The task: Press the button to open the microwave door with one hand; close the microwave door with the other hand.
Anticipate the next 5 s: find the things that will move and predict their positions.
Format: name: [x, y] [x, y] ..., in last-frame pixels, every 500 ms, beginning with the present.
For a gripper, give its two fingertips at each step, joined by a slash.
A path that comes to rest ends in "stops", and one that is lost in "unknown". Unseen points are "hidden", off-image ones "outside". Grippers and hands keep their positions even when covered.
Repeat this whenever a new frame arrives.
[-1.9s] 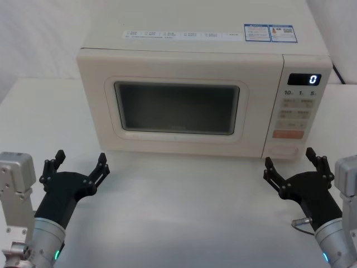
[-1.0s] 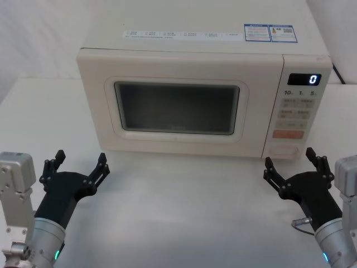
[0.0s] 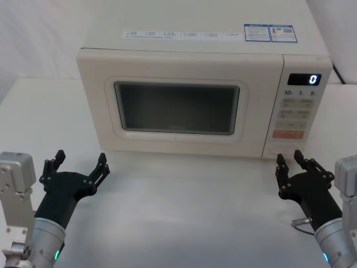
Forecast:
cream microwave door with window: [180, 103] [180, 103] [180, 103] [180, 103] [180, 103] [180, 103] [180, 103] [180, 103] [178, 103] [175, 113] [170, 135]
right gripper: [280, 156]/[297, 151] [288, 156]/[293, 155] [288, 156]/[293, 155] [288, 157]/[292, 157] [286, 155]/[291, 155] [285, 153]/[289, 153] [284, 150]/[289, 150] [282, 148]/[287, 148] [280, 147]/[285, 147] stops

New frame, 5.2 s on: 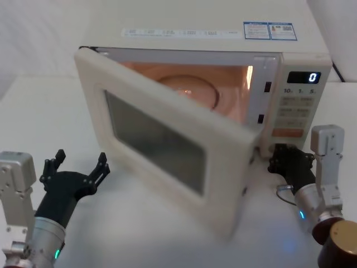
cream microwave door with window: [168, 142] [128, 162] [116, 162] stops
right gripper: [278, 145]/[283, 145] [281, 147]/[286, 147] [288, 155]/[293, 154] [298, 157]/[305, 156] [299, 158]/[316, 155] [292, 160]/[324, 154] [289, 161]/[327, 154] stops

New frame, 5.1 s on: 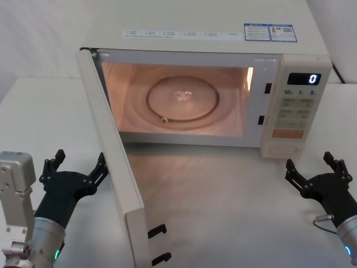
cream microwave door with window: [116, 162] [116, 162] [116, 162] [116, 162] [116, 162] [116, 162] [116, 162] [119, 162] [137, 161] [155, 154] [166, 143]
left gripper: [61, 151]/[102, 154] [65, 151]/[99, 154] [74, 152]/[90, 153] [77, 154]/[84, 154] [78, 154]/[83, 154] [67, 147]/[73, 149] [59, 140]/[65, 142] [72, 134]/[78, 137] [110, 133]/[116, 137] [138, 126]/[143, 128] [153, 113]/[158, 116]

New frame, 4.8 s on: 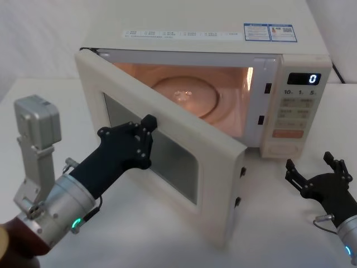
cream microwave door with window: [163, 147] [170, 138] [174, 129] [178, 120] [181, 112] [182, 109] [182, 107] [183, 104] stops
left gripper: [149, 116]/[154, 119] [159, 109]/[164, 111] [163, 100]/[168, 102] [167, 91]/[172, 94] [170, 84]/[175, 86] [171, 80]/[175, 82] [171, 77]/[176, 78] [172, 74]/[177, 75] [170, 75]/[175, 76] [163, 82]/[168, 84] [156, 90]/[161, 91]

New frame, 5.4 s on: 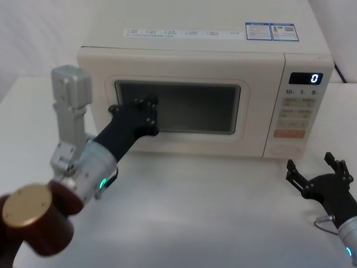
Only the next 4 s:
left gripper: [150, 95]/[155, 97] [123, 109]/[134, 113] [104, 132]/[131, 138] [93, 145]/[129, 152] stops

